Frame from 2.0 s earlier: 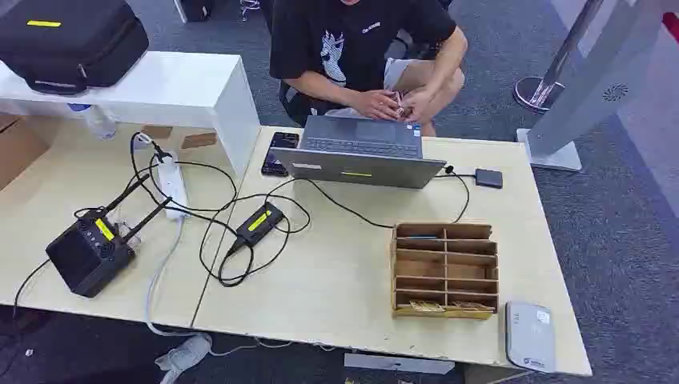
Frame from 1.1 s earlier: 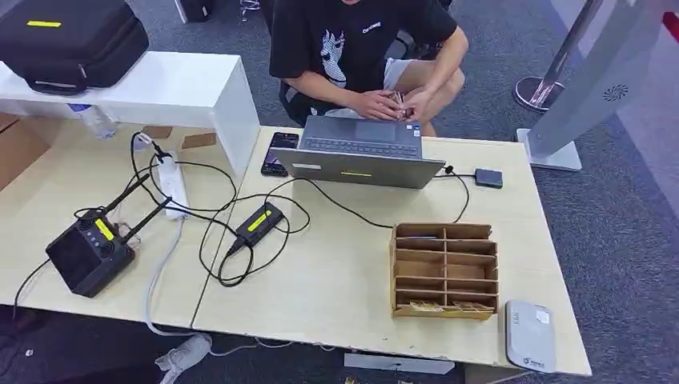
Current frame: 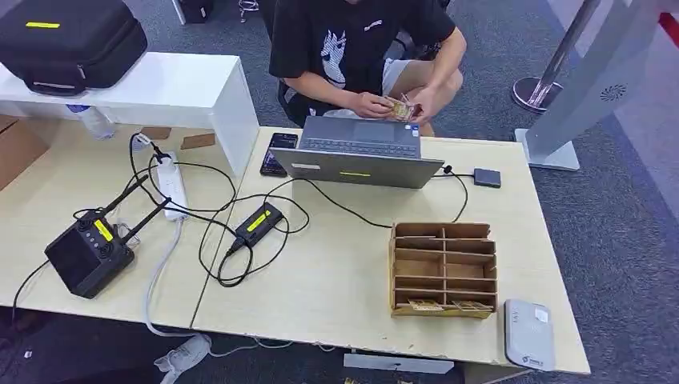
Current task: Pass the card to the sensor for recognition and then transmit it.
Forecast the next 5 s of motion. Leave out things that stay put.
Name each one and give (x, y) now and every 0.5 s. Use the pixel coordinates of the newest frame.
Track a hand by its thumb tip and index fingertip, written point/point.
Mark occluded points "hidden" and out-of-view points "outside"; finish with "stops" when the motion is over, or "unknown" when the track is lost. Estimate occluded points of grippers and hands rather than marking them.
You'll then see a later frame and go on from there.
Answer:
yellow printed card: (398, 108) (379, 100) (388, 100) (424, 112) (438, 123) (477, 170) (563, 247) (628, 310) (603, 321) (567, 327) hidden
yellow printed card: (408, 109) (424, 104) (436, 102) (439, 102) (434, 101) (405, 99) (395, 105) (387, 109) stops
robot hand: outside outside (449, 166)/(487, 97) (460, 131)/(480, 74) (454, 133)/(469, 107) (483, 179)/(499, 165) (567, 259)/(585, 250) (631, 324)/(652, 320) (607, 333)/(634, 326) (568, 331)/(587, 322) (553, 313)/(565, 303)
human hand on the left: (387, 100)/(394, 107) (366, 93)/(372, 90) (370, 94)/(379, 86) (397, 98)/(410, 90) (401, 87)/(413, 80) (387, 88)/(396, 86) (387, 96)/(392, 101) (387, 101)/(389, 113) (388, 98)/(392, 110) stops
human hand on the right: (410, 102)/(411, 117) (429, 99)/(422, 114) (444, 97)/(433, 112) (446, 97)/(437, 112) (441, 97)/(431, 112) (414, 95)/(404, 108) (402, 102)/(398, 114) (393, 108)/(393, 118) (397, 105)/(393, 115) stops

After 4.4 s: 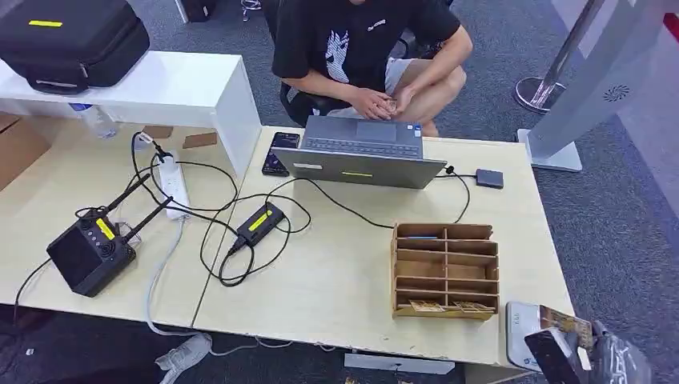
yellow printed card: (389, 106) (389, 106) (389, 107) (389, 107) (409, 106) (429, 104) (456, 103) (470, 111) (424, 111) (426, 145) (442, 188)
robot hand: (571, 335)/(592, 326) (556, 316)/(569, 307) (542, 298)/(547, 287) (527, 279)/(524, 268) (505, 285)/(524, 254) (483, 290)/(525, 239) (465, 296)/(525, 226) (462, 315)/(493, 250) (483, 292)/(539, 224) (472, 265)/(520, 206) (452, 240)/(479, 192)
human hand on the left: (388, 98)/(392, 110) (387, 95)/(390, 109) (385, 93)/(388, 107) (384, 91)/(386, 106) (403, 96)/(407, 109) (423, 100)/(427, 112) (445, 105)/(449, 115) (453, 105)/(460, 101) (410, 101)/(416, 98) (409, 131)/(415, 131) (422, 169)/(428, 173)
human hand on the right: (397, 103)/(393, 115) (397, 103)/(392, 115) (397, 104)/(391, 115) (398, 104)/(390, 116) (414, 101)/(409, 113) (430, 98)/(427, 111) (452, 98)/(451, 111) (509, 122)/(499, 133) (512, 129)/(499, 139) (506, 130)/(493, 139) (502, 130)/(490, 139)

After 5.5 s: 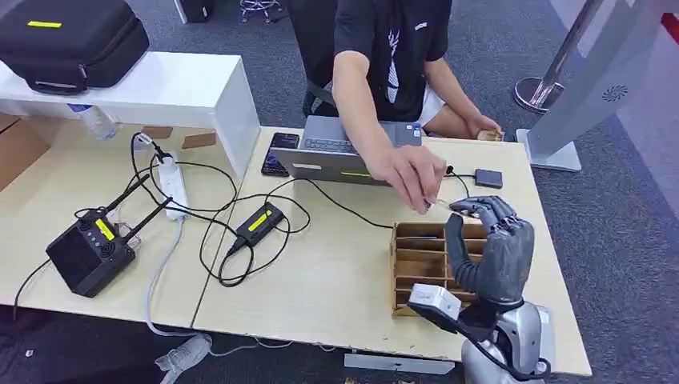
yellow printed card: (452, 209) (464, 233) (554, 280) (553, 301) (552, 322) (545, 324) (548, 312) (501, 241) (453, 171) (415, 115) hidden
robot hand: (455, 217)/(452, 206) (467, 240)/(463, 227) (558, 283)/(568, 273) (553, 302)/(564, 292) (548, 321)/(561, 312) (542, 328)/(553, 315) (550, 313)/(560, 302) (506, 246)/(510, 233) (462, 179)/(460, 164) (429, 139)/(426, 120) (443, 205)/(453, 172)
human hand on the left: (430, 195)/(433, 200) (394, 114)/(401, 117) (415, 76)/(426, 72) (423, 83)/(434, 81) (431, 90)/(441, 89) (411, 93)/(420, 99) (414, 94)/(422, 101) (407, 99)/(415, 105) (400, 104)/(407, 109) (394, 109)/(399, 114) (389, 111)/(392, 120)
human hand on the right: (499, 132)/(486, 139) (495, 134)/(483, 139) (492, 134)/(478, 138) (494, 130)/(482, 138) (495, 127)/(485, 138) (509, 90)/(501, 107) outside outside outside (478, 11)/(487, 13) (464, 47)/(470, 52)

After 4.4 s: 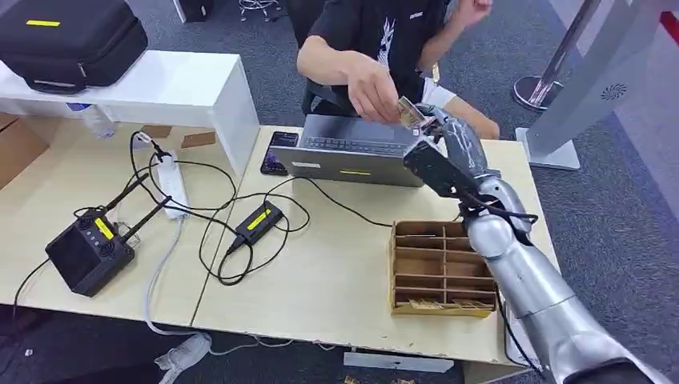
robot hand: (426, 125)/(420, 109) (440, 192)/(447, 162) (454, 259)/(475, 215) (468, 326)/(502, 267) (471, 330)/(497, 271) (475, 334)/(493, 274) (477, 323)/(485, 285) (479, 314)/(478, 296) (480, 311)/(476, 295) (478, 305)/(478, 286) (476, 294)/(483, 268)
human hand on the left: (395, 108)/(401, 112) (390, 110)/(393, 118) (385, 112)/(385, 124) (381, 115)/(378, 130) (398, 102)/(401, 117) (416, 89)/(425, 104) stops
human hand on the right: (481, 3)/(490, 5) (466, 40)/(473, 44) (452, 77)/(456, 82) (438, 114)/(439, 121) (433, 104)/(433, 114) (428, 95)/(428, 106) stops

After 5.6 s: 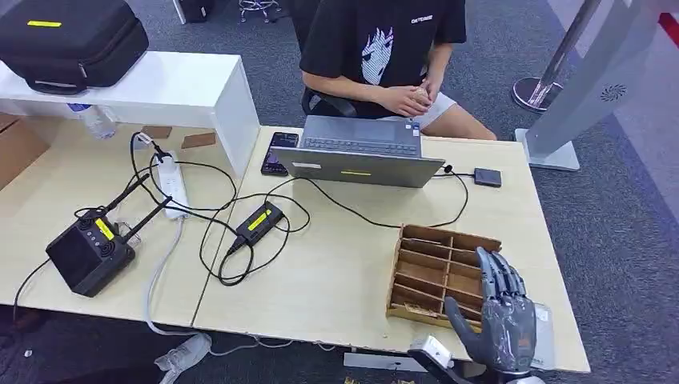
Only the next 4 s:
yellow printed card: (420, 311) (420, 311) (420, 311) (420, 311) (421, 311) (425, 298) (431, 276) (436, 216) (440, 132)
robot hand: (449, 301)/(480, 249) (428, 335)/(440, 275) (420, 344)/(416, 286) (418, 331)/(413, 289) (418, 321)/(415, 298) (421, 305)/(420, 293) (424, 284)/(425, 273) (431, 224)/(429, 213) (441, 137)/(431, 126)
human hand on the left: (419, 90)/(429, 104) (420, 90)/(429, 104) (424, 95)/(434, 109) (438, 92)/(448, 104) (443, 91)/(453, 102) (439, 89)/(449, 95) (432, 85)/(441, 82) (429, 92)/(438, 85) (427, 106)/(437, 97)
human hand on the right: (425, 92)/(424, 105) (426, 93)/(424, 105) (431, 97)/(429, 108) (441, 90)/(443, 104) (444, 87)/(448, 101) (444, 89)/(446, 103) (446, 92)/(443, 108) (446, 91)/(443, 106) (444, 87)/(445, 101)

